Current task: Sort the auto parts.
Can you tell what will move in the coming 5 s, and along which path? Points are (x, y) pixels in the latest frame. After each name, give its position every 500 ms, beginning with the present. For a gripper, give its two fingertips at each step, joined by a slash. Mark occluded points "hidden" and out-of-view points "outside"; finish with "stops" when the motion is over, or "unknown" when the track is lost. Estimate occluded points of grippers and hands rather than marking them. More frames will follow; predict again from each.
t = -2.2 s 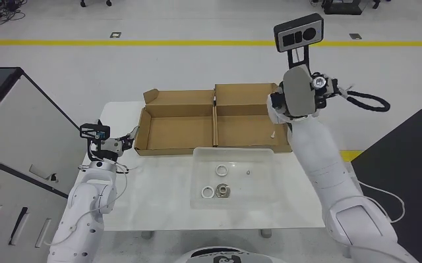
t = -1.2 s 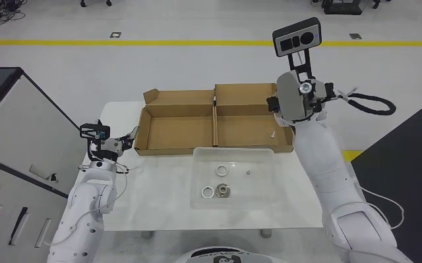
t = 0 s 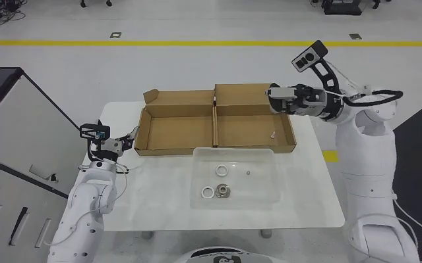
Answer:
small silver bolt: (268, 93) (255, 102) hidden hidden hidden (260, 135) stops
robot's right gripper: (264, 97)/(264, 97) (250, 106)/(250, 106) (257, 119)/(257, 118) (260, 125)/(260, 125) (262, 134)/(262, 134) (254, 134)/(269, 130) (244, 115)/(273, 107) (241, 128)/(269, 112) (232, 160)/(258, 140) (237, 176)/(259, 156) (243, 181)/(258, 167)

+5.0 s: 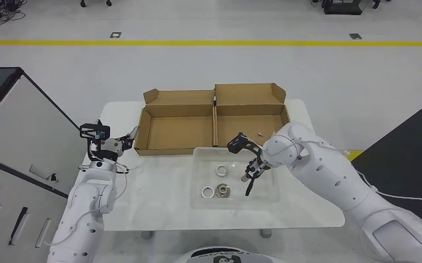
robot's right gripper: (243, 181)/(258, 167) (246, 184)/(258, 172) (247, 179)/(258, 169) (248, 180)/(257, 171) (247, 180)/(255, 172) (247, 176)/(254, 169) (247, 176)/(254, 170) (246, 177)/(253, 171) (247, 175)/(253, 170) (249, 172)/(249, 172) (248, 157)/(249, 157)

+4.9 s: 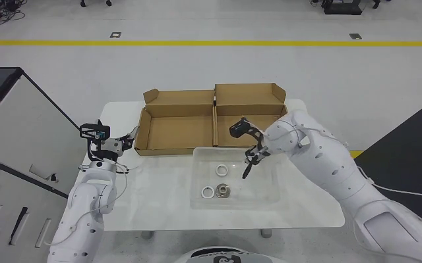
small silver bolt: (246, 161) (253, 139) (243, 95) (252, 37) (260, 27) (275, 44) (340, 46) (303, 50) (310, 64) (345, 60) (306, 77)
robot's right gripper: (249, 161)/(250, 160) (256, 140)/(256, 140) (244, 97)/(244, 97) (250, 44)/(250, 44) (257, 34)/(256, 35) (259, 65)/(258, 65) (349, 50)/(347, 51) (280, 65)/(279, 65) (297, 75)/(296, 76) (352, 58)/(350, 59) (268, 96)/(267, 96)

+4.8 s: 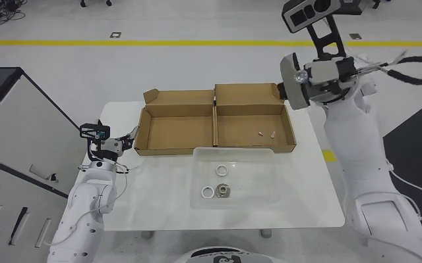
small silver bolt: (301, 77) (315, 77) (329, 78) (324, 78) (289, 80) (264, 89) (251, 97) hidden hidden hidden hidden
robot's right gripper: (292, 82)/(291, 83) (294, 88)/(293, 88) (320, 84)/(319, 85) (320, 84)/(319, 85) (277, 86)/(276, 86) (262, 91)/(262, 91) (254, 103)/(254, 103) (258, 116)/(258, 116) (264, 130)/(264, 130) (266, 135)/(266, 135) (258, 134)/(272, 134)

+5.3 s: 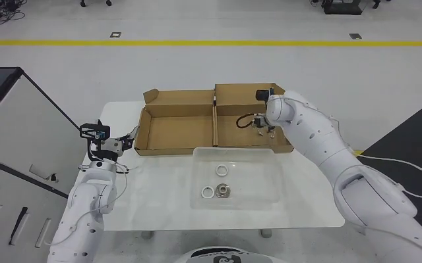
robot's left gripper: (97, 122)/(139, 128) (97, 122)/(139, 128) (97, 122)/(139, 128) (97, 122)/(139, 128) (97, 122)/(139, 128) (110, 110)/(152, 125) (173, 105)/(198, 141) (213, 117)/(220, 158) (219, 136)/(221, 180) (218, 136)/(220, 180) (221, 149)/(220, 192)
robot's right gripper: (252, 126)/(272, 127) (241, 102)/(273, 109) (257, 93)/(278, 109) (314, 106)/(302, 130) (344, 118)/(315, 140) stops

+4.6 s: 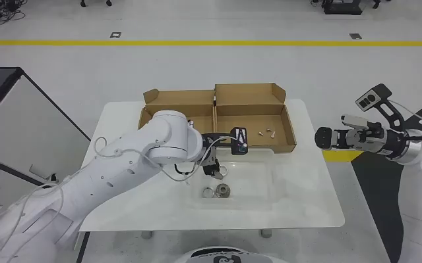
robot's left gripper: (219, 137)/(220, 180) (223, 149)/(221, 192) (223, 156)/(220, 195) (225, 168)/(222, 194) (224, 178)/(223, 201) (224, 176)/(223, 198) (223, 178)/(222, 197) (222, 179)/(222, 197) (224, 177)/(223, 195) (223, 179)/(222, 196) (222, 183)/(221, 192)

